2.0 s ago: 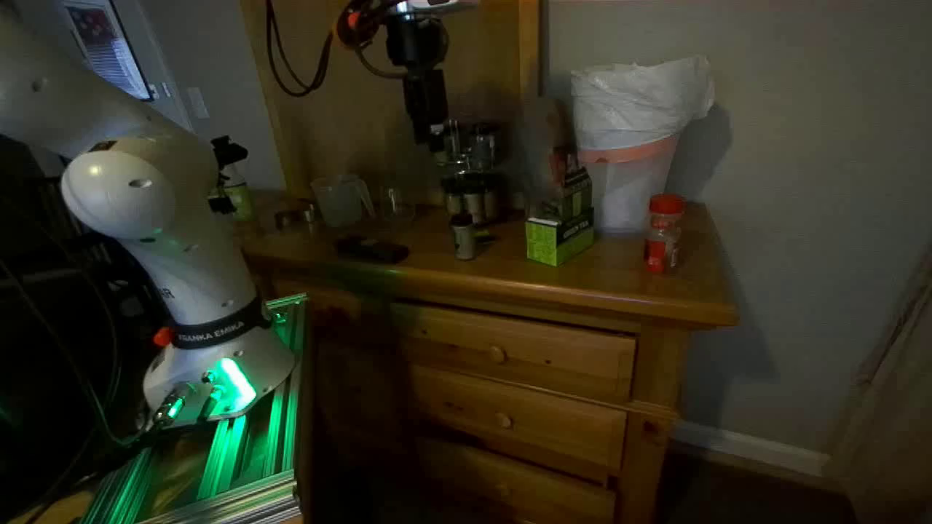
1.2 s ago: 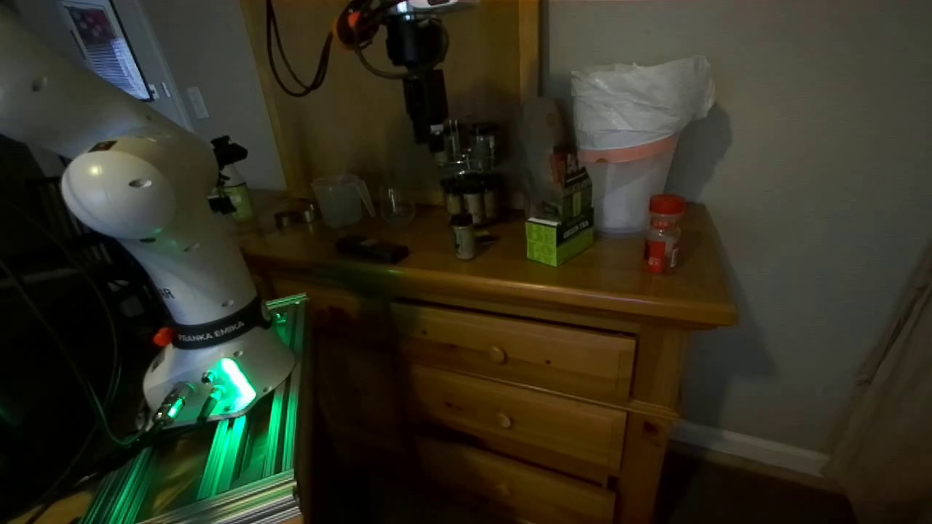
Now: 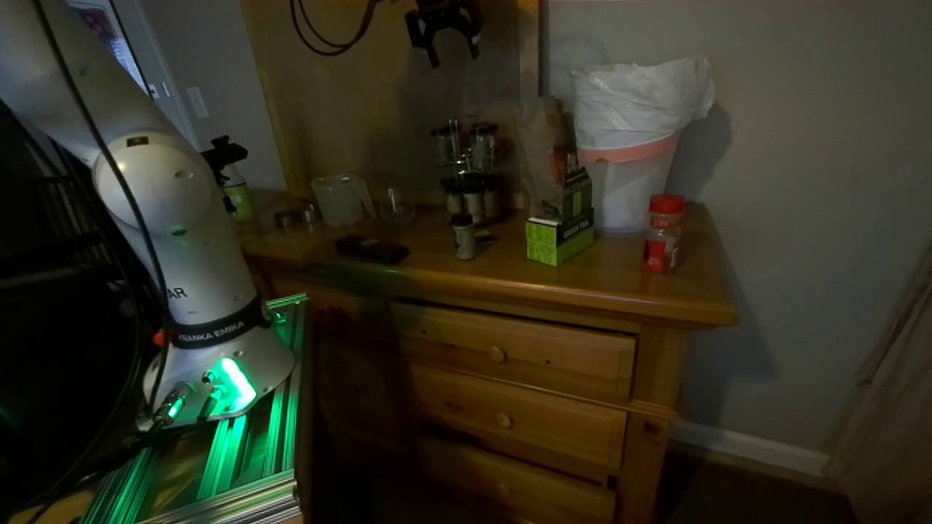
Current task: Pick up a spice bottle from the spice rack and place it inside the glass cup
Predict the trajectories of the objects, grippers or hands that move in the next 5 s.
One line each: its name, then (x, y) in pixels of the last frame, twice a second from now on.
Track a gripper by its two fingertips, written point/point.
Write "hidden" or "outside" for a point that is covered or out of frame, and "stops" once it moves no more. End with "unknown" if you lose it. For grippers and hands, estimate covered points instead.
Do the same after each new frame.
glass spice bottle with dark lid: (479, 148) (479, 148) (479, 148) (479, 148) (480, 148) (483, 145) (485, 127) (455, 76) (406, 79) (401, 104) (383, 118)
gripper: (476, 57)/(439, 66) (474, 89)/(435, 97) (487, 108)/(450, 119) (495, 123)/(458, 134) (499, 126)/(463, 136) (494, 134)/(474, 140) (495, 112)/(475, 117) (467, 56)/(444, 63) (418, 62)/(396, 67) (415, 86)/(394, 89) (388, 104)/(369, 107)

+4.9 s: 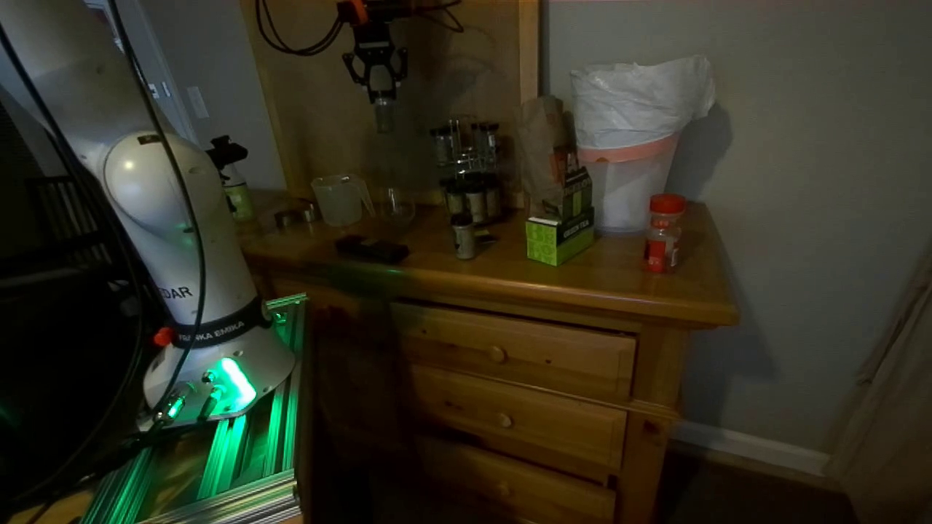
glass spice bottle with dark lid: (384, 114) (376, 146) (381, 161) (388, 163) (390, 166) (392, 171) (393, 175) (392, 182) (391, 188) (393, 192) (396, 196)
gripper: (395, 100)/(375, 103) (372, 133)/(354, 137) (394, 151)/(376, 155) (395, 150)/(377, 154) (399, 152)/(381, 157) (400, 156)/(382, 160) (400, 161)/(382, 164) (399, 166)/(381, 169) (399, 174)/(381, 178) (401, 178)/(383, 182) (405, 181)/(387, 184)

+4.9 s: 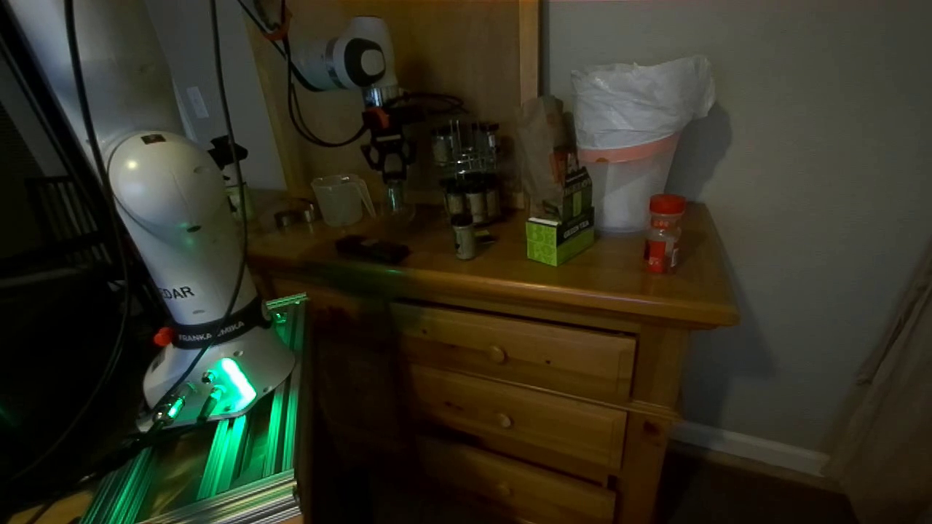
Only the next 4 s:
gripper: (404, 180)/(387, 183) (404, 182)/(387, 186) (403, 185)/(386, 188) (404, 185)/(387, 189) (404, 185)/(387, 188) (404, 183)/(387, 187) (402, 183)/(389, 186) (390, 173)/(389, 173) (361, 153)/(353, 153)

